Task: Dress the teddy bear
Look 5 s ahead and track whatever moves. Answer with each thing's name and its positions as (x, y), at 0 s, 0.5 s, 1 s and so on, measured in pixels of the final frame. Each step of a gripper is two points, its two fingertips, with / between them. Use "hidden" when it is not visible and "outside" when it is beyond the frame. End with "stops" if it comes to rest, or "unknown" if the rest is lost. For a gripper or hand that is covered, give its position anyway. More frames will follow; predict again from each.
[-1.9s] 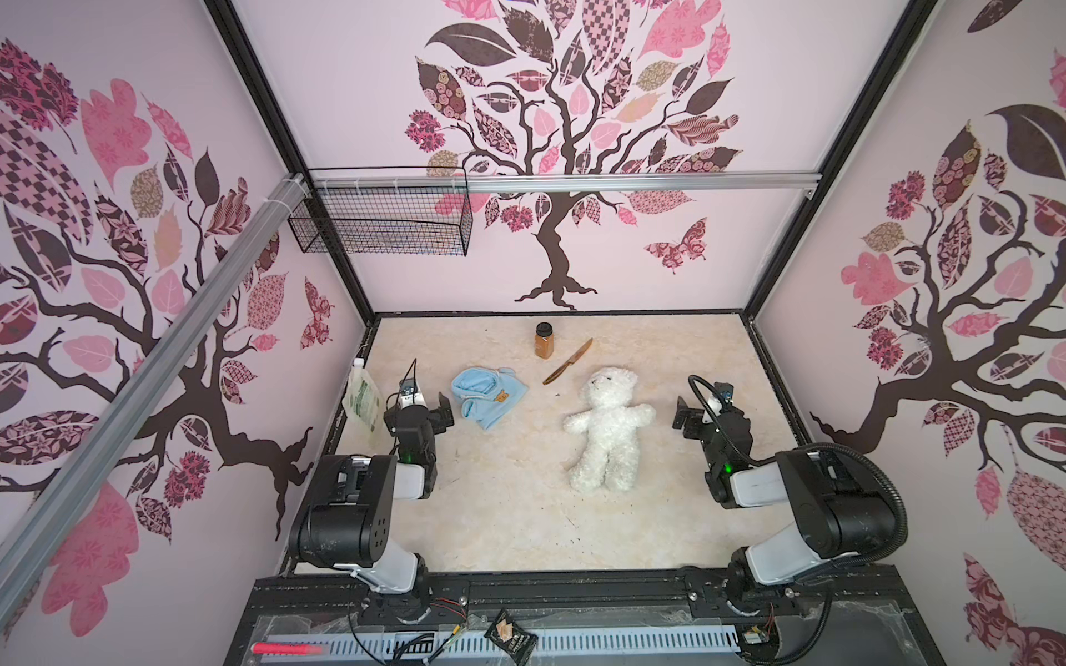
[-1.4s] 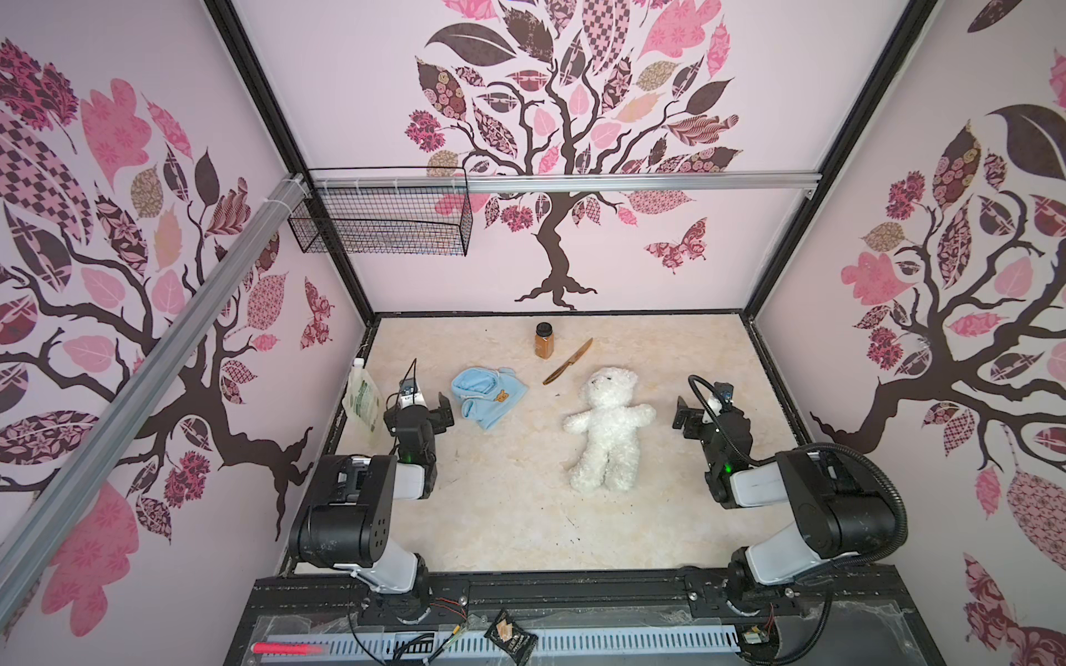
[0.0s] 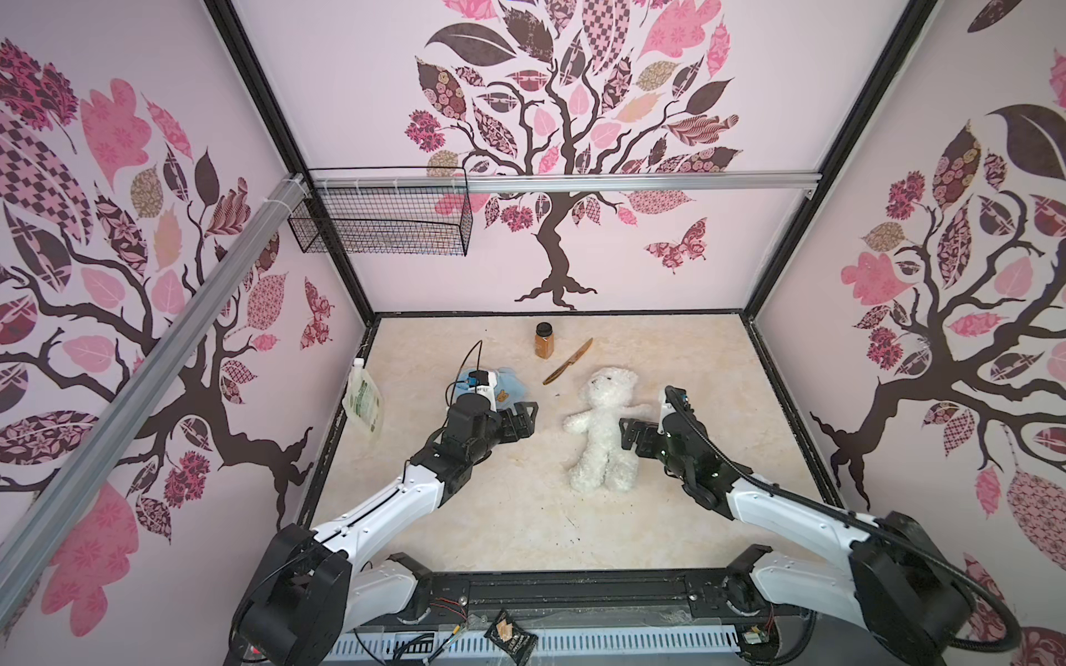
white teddy bear: (610, 430) (608, 407) (607, 385) (607, 393) (608, 422) (616, 426) (615, 425) (618, 431) (629, 436) stops
robot's left gripper: (504, 411)/(536, 405) (497, 423)/(531, 417) (482, 416)/(516, 406) (481, 418)/(515, 407) (482, 418)/(516, 406) (482, 421)/(516, 409) (480, 423)/(513, 410) (470, 425)/(505, 410) (487, 403)/(519, 410) (490, 402)/(505, 410) (501, 398)/(502, 398)
robot's right gripper: (620, 421)/(656, 426) (610, 424)/(619, 424) (614, 400)/(616, 396) (618, 396)/(619, 392) (617, 421)/(619, 420) (625, 425)/(643, 435) (614, 412)/(650, 409) (607, 422)/(624, 419) (626, 426)/(656, 424) (624, 430)/(655, 428) (619, 432)/(650, 430)

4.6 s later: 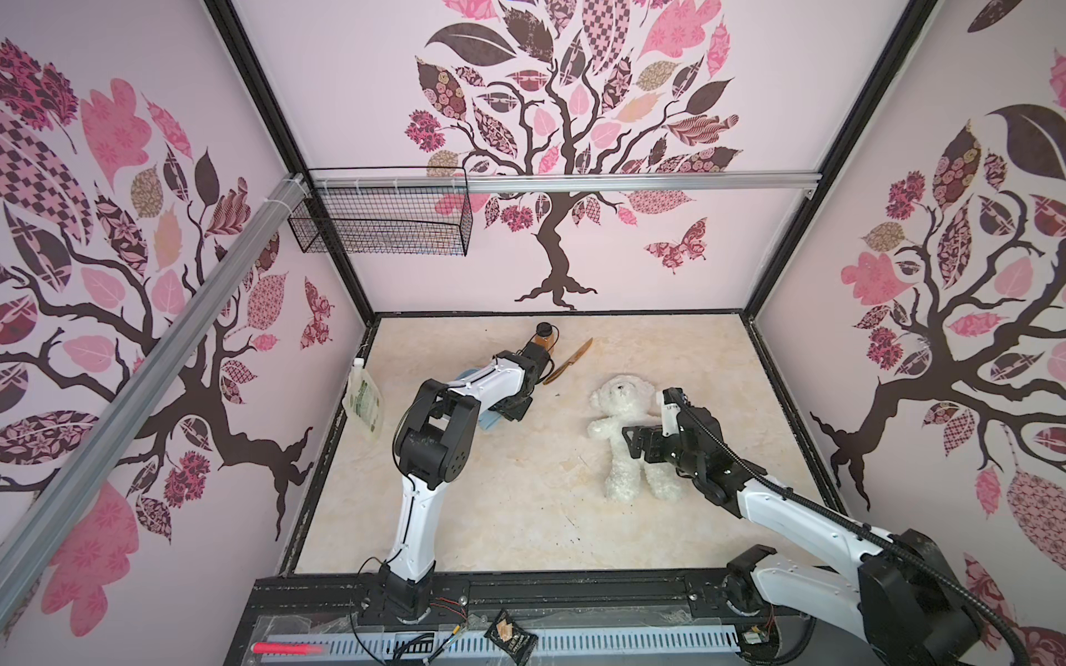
light blue hoodie: (486, 395) (498, 408) (525, 445) (528, 439) (527, 441) (525, 445) (525, 450) stops
robot's left gripper: (492, 404)/(502, 411) (502, 397)/(503, 397) (514, 433)/(515, 433) (519, 431)/(520, 431) (519, 433)/(520, 433) (520, 438)/(522, 438) (512, 441)/(517, 440) (505, 445)/(531, 447) (508, 443)/(530, 447) (516, 440)/(527, 442) (523, 437)/(524, 437)
robot's right gripper: (623, 430)/(655, 428) (611, 436)/(640, 430) (556, 453)/(578, 438) (542, 461)/(559, 449) (547, 462)/(570, 440) (535, 439)/(551, 426) (547, 440)/(549, 439) (547, 435)/(548, 434) (546, 437)/(547, 436) (546, 437)/(547, 437) (549, 438)/(561, 432)

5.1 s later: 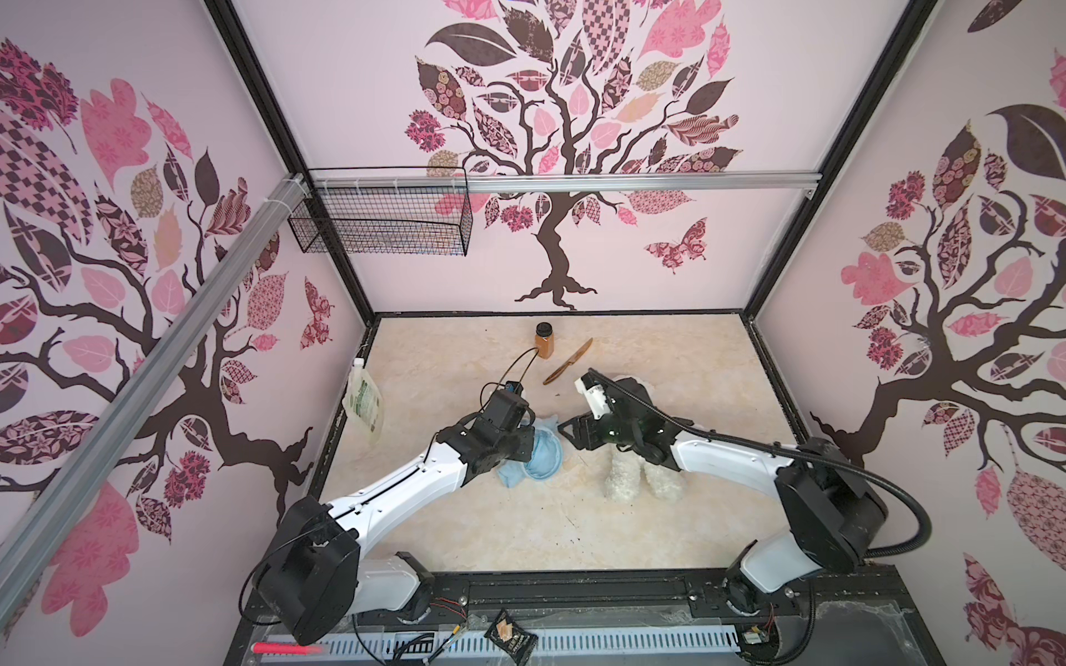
white teddy bear: (633, 436) (633, 436) (638, 442) (633, 471) (612, 493) (600, 487) (603, 484) (602, 491) stops
robot's left gripper: (522, 436)/(523, 437) (524, 435)/(525, 435) (526, 435)/(527, 435) (516, 423)/(518, 423) (526, 427)/(527, 427) (534, 429)/(534, 429) (545, 440)/(546, 440) (562, 443)/(563, 443) (570, 432)/(574, 432) (567, 430)/(568, 430) (576, 434)/(577, 434)
robot's right gripper: (558, 429)/(576, 421) (611, 380)/(649, 375) (607, 401)/(639, 396) (603, 426)/(613, 423) (563, 472)/(565, 464) (561, 454)/(564, 448) (561, 447)/(566, 442) (558, 453)/(563, 448) (556, 455)/(560, 450) (555, 451)/(560, 445) (554, 463)/(559, 453)

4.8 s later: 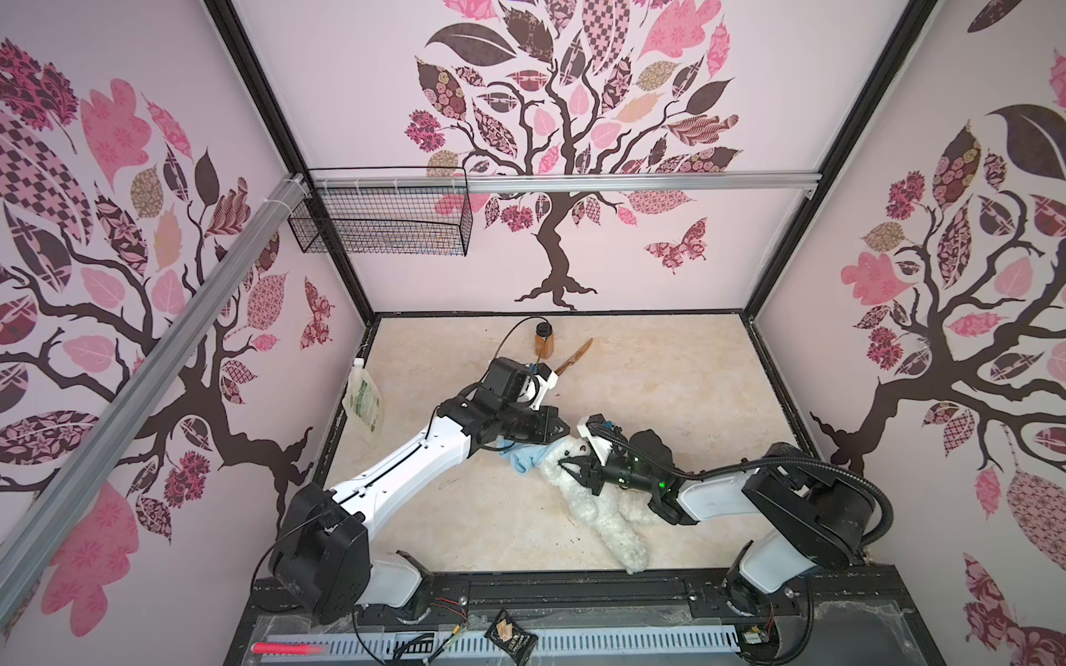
light blue hoodie: (531, 440) (543, 435) (546, 430) (549, 425) (550, 425) (550, 429) (550, 433) (550, 438) stops
robot's left gripper: (567, 430)/(568, 431) (579, 442)/(580, 442) (558, 443)/(559, 443) (564, 445)/(565, 445) (577, 435)/(579, 435) (584, 433)/(592, 432) (570, 430)/(588, 430) (545, 416)/(565, 416) (526, 429)/(537, 430) (543, 437)/(557, 440) (551, 439)/(567, 443)
robot's right gripper: (555, 462)/(560, 453) (560, 458)/(567, 449) (570, 448)/(576, 442) (569, 439)/(576, 434) (564, 445)/(571, 439) (562, 445)/(568, 439) (560, 449)/(566, 442) (562, 451)/(568, 444) (568, 455)/(572, 446) (567, 457)/(571, 447) (560, 456)/(564, 446)

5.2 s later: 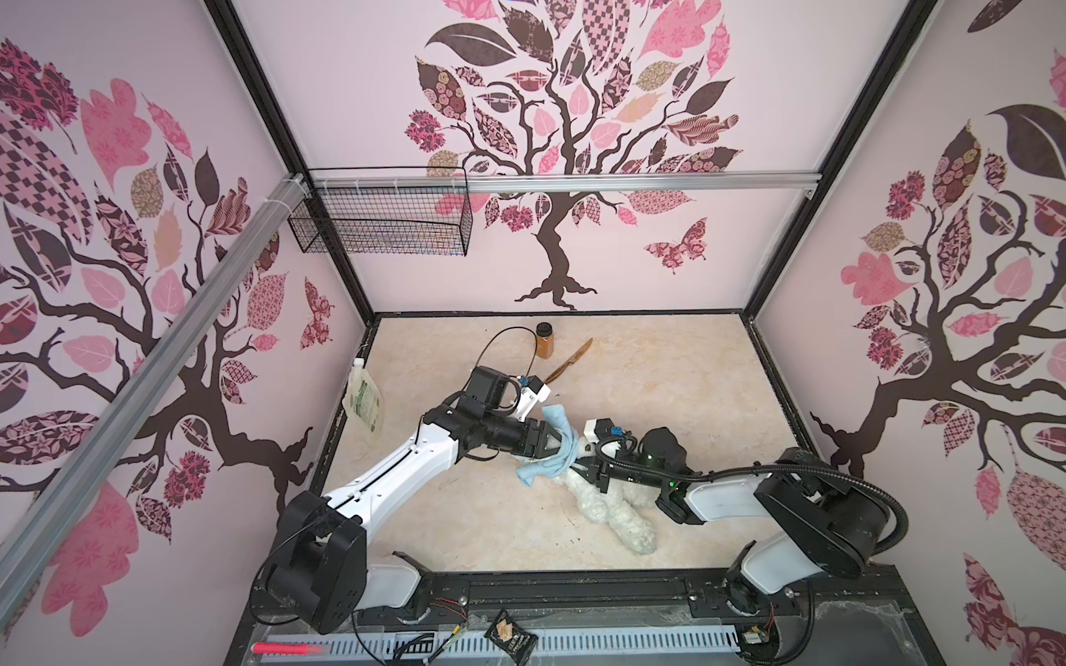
white teddy bear: (600, 480) (594, 472) (580, 442) (579, 431) (580, 430) (580, 433) (585, 446) stops
light blue hoodie: (551, 446) (545, 439) (534, 424) (534, 420) (536, 421) (548, 429) (550, 440) (548, 450) (548, 455) (550, 451) (548, 440)
robot's left gripper: (553, 446)/(569, 448) (558, 443)/(561, 443) (544, 420)/(546, 421) (550, 421)/(552, 423) (550, 422)/(552, 424) (547, 424)/(549, 426) (548, 433)/(550, 435) (547, 440)/(548, 443) (547, 446)/(548, 449) (549, 447)/(550, 450) (533, 420)/(534, 421)
robot's right gripper: (558, 459)/(562, 447) (555, 456)/(561, 438) (584, 442)/(605, 418) (561, 443)/(569, 436) (552, 440)/(558, 438) (583, 429)/(584, 428) (595, 428)/(601, 428) (583, 428)/(590, 420) (573, 438)/(576, 435) (599, 425)/(599, 425) (597, 416)/(602, 415)

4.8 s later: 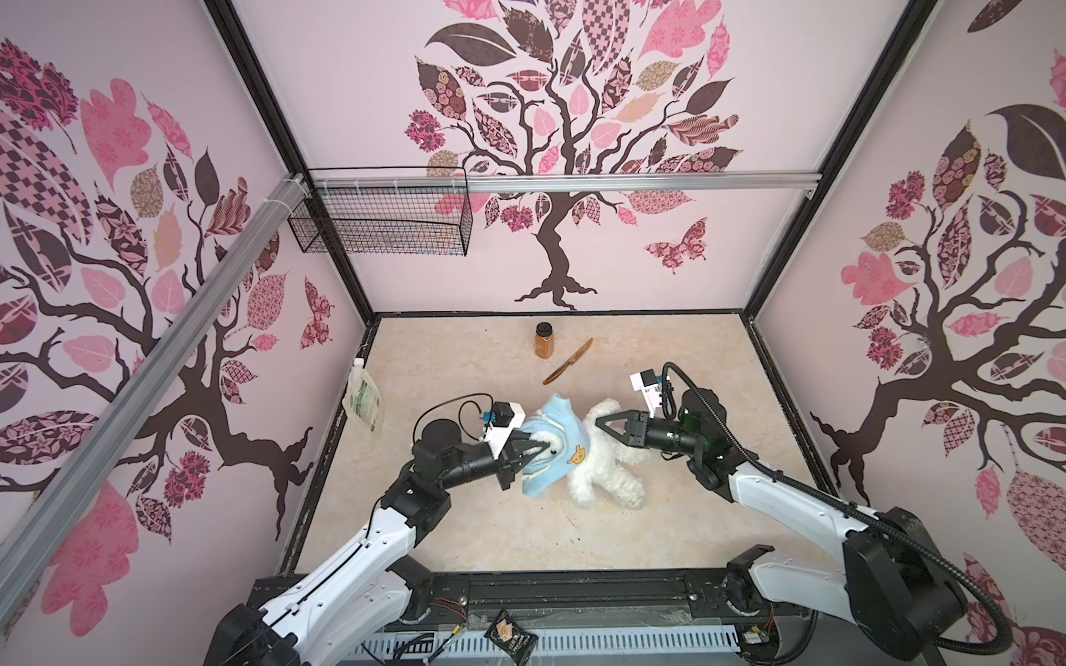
white teddy bear: (588, 455) (575, 438) (568, 426) (564, 422) (561, 418) (557, 419) (557, 419) (561, 418) (570, 432) (583, 456) (580, 458)
light blue hoodie: (553, 446) (540, 431) (535, 423) (532, 416) (529, 412) (527, 416) (531, 419) (535, 419) (539, 428) (546, 445) (545, 447)
robot's left gripper: (548, 440)/(549, 443) (527, 416)/(529, 416) (531, 422)/(532, 422) (531, 421)/(532, 420) (527, 408)/(528, 407) (514, 407)/(515, 406) (515, 414)/(516, 413) (519, 415)/(520, 414) (530, 421)/(531, 423) (538, 443)/(539, 446) (538, 448)/(539, 450)
robot's right gripper: (597, 421)/(598, 422) (569, 445)/(574, 438) (550, 452)/(555, 446) (540, 448)/(546, 444) (543, 431)/(543, 431) (555, 443)/(556, 443) (579, 436)/(579, 436) (577, 441)/(579, 439) (585, 432)/(592, 419) (577, 431)/(580, 427) (568, 429)/(569, 428)

